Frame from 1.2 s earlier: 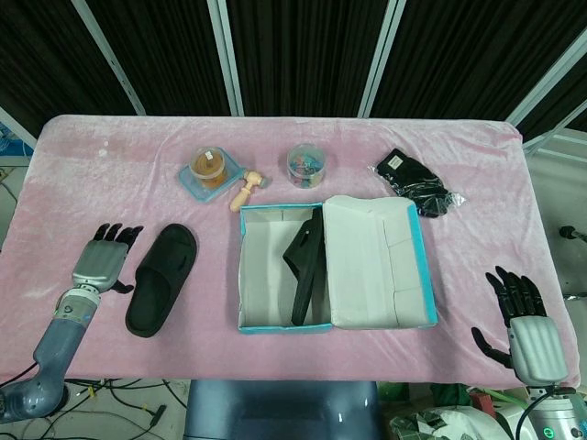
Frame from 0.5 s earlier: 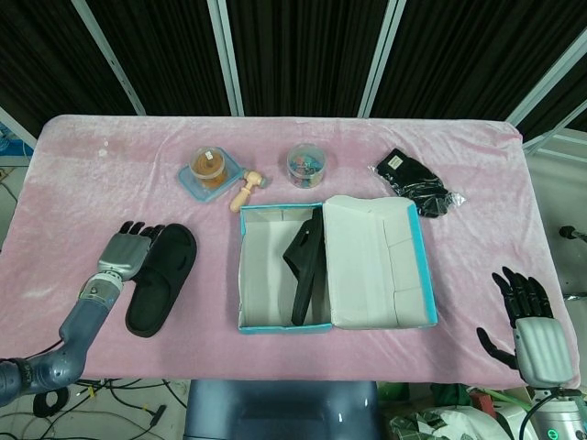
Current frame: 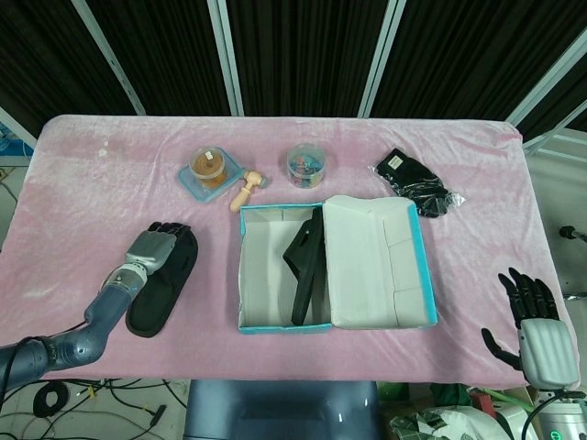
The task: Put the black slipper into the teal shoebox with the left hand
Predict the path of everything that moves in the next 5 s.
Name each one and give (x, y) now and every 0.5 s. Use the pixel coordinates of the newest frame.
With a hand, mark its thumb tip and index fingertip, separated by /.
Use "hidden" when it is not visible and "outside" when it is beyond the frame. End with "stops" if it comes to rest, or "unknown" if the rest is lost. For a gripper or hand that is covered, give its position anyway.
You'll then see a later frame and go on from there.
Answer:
black slipper: (162, 280) (174, 288) (178, 290) (192, 281) (205, 275) (233, 258) (256, 251) (266, 261) stops
left robot hand: (170, 271)/(191, 227) (176, 271)/(201, 232) (178, 274)/(203, 234) (184, 273)/(202, 220) (194, 269)/(207, 211) (219, 255)/(231, 189) (244, 255)/(254, 191) (257, 266)/(273, 203) (258, 272)/(276, 208) (255, 270)/(268, 203) (251, 271)/(258, 204)
right robot hand: (483, 329)/(499, 274) (486, 329)/(502, 274) (488, 330)/(505, 275) (489, 331)/(506, 276) (490, 330)/(507, 276) (493, 330)/(511, 275) (497, 330)/(516, 275) stops

